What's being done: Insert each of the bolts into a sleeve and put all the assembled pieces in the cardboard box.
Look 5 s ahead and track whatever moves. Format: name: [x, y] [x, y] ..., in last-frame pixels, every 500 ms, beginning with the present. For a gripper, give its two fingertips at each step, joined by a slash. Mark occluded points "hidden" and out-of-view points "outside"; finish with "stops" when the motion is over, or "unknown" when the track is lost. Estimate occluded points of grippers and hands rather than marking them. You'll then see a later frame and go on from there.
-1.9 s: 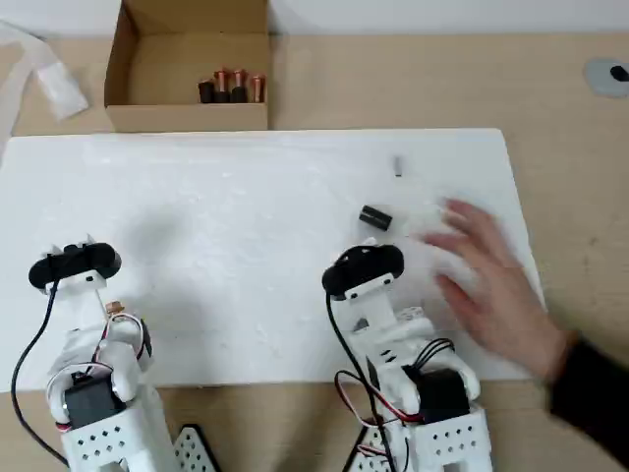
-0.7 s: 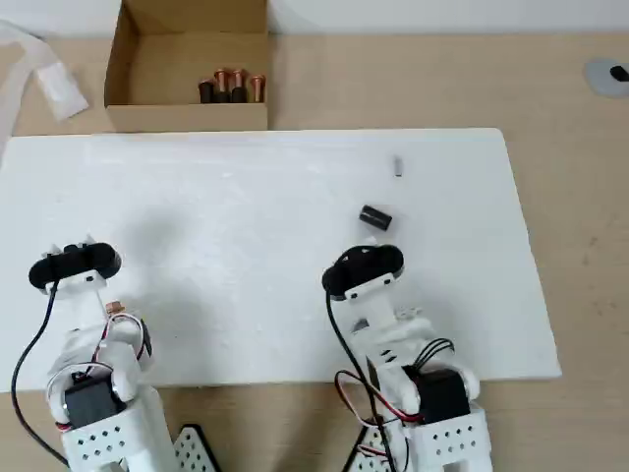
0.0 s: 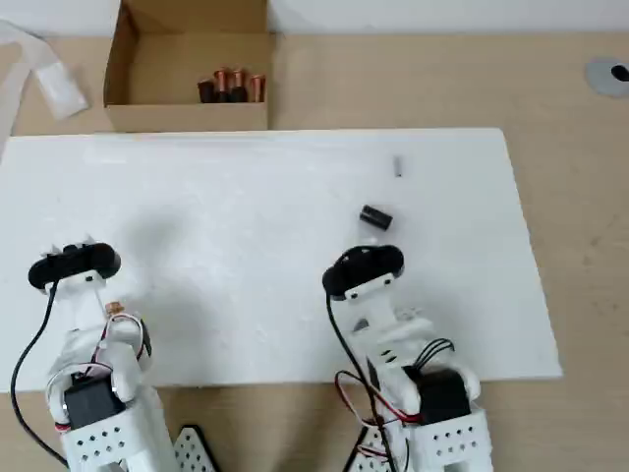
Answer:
copper bolt: [118, 314] [118, 314] [118, 314] [118, 314] [118, 314] [118, 314] [118, 314] [113, 306] [89, 265] [66, 225] [120, 206]
left gripper: [109, 316]/[124, 312] [109, 316]/[124, 312] [109, 316]/[124, 312] [109, 316]/[124, 312] [109, 316]/[124, 312] [109, 316]/[124, 312] [109, 316]/[124, 312] [103, 308]/[118, 303] [72, 267]/[90, 260] [41, 226]/[62, 216] [91, 207]/[117, 196]
right gripper: [362, 311]/[376, 306] [362, 311]/[376, 306] [367, 282]/[385, 276] [370, 213]/[395, 200] [362, 213]/[385, 185] [366, 218]/[384, 193] [369, 223]/[382, 202] [364, 227]/[375, 209] [329, 229]/[342, 214] [294, 232]/[309, 219] [290, 267]/[306, 256]

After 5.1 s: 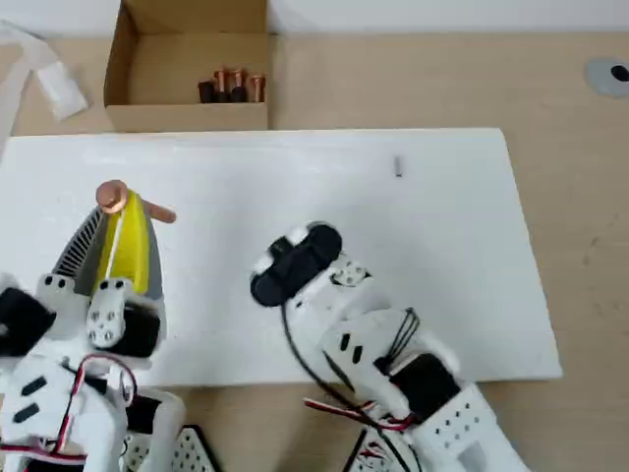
copper bolt: [135, 204] [207, 207] [210, 211] [218, 208] [230, 201] [234, 197] [227, 186] [231, 188] [237, 193] [240, 202] [253, 213]
left gripper: [105, 205]/[132, 194] [178, 198]/[205, 193] [184, 200]/[211, 196] [194, 194]/[220, 194] [209, 185]/[234, 187] [214, 179]/[238, 183] [208, 169]/[232, 173] [212, 172]/[236, 176] [220, 177]/[243, 182] [222, 186]/[246, 191] [217, 211]/[252, 216]
right gripper: [291, 276]/[307, 265] [242, 235]/[263, 219] [240, 238]/[262, 220] [239, 239]/[261, 220] [240, 239]/[261, 220] [240, 239]/[261, 220] [240, 239]/[261, 220] [239, 239]/[261, 221] [239, 240]/[260, 221] [238, 241]/[258, 222] [244, 233]/[266, 218]

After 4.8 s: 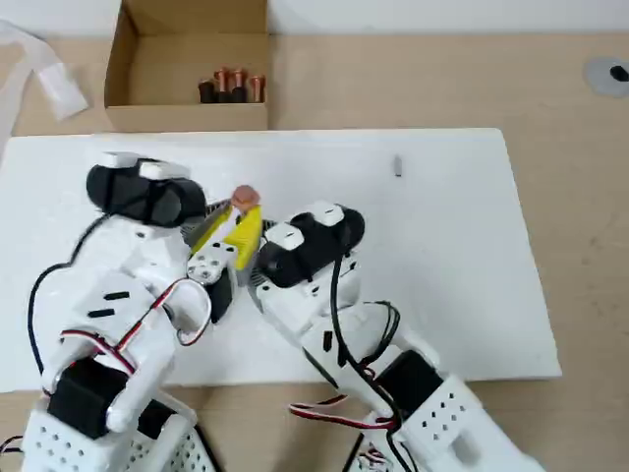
black sleeve: hidden [260, 225] hidden hidden hidden [243, 92] stops
copper bolt: [249, 213] [258, 212] hidden hidden hidden [243, 88] stops
copper bolt seated in black sleeve: [206, 91] [206, 91] [206, 91] [206, 91] [205, 92] [196, 92] stops
copper bolt protruding from black sleeve: [222, 87] [222, 87] hidden hidden hidden [212, 88] stops
copper bolt protruding from black sleeve: [239, 87] [239, 87] hidden hidden hidden [224, 88] stops
left gripper: [233, 201]/[258, 206] [193, 227]/[242, 231] [154, 232]/[191, 235] [115, 237]/[139, 239] [84, 241]/[99, 242] [96, 258]/[111, 259] [110, 278]/[125, 279] [125, 299]/[139, 299] [136, 315]/[150, 314] stops
right gripper: [241, 239]/[262, 221] [248, 223]/[270, 213] [242, 178]/[263, 170] [237, 133]/[255, 126] [232, 96]/[251, 89] [252, 89]/[278, 79] [319, 120]/[345, 112] [361, 212]/[384, 206] [367, 288]/[385, 283] [366, 299]/[382, 294] [366, 299]/[382, 294]

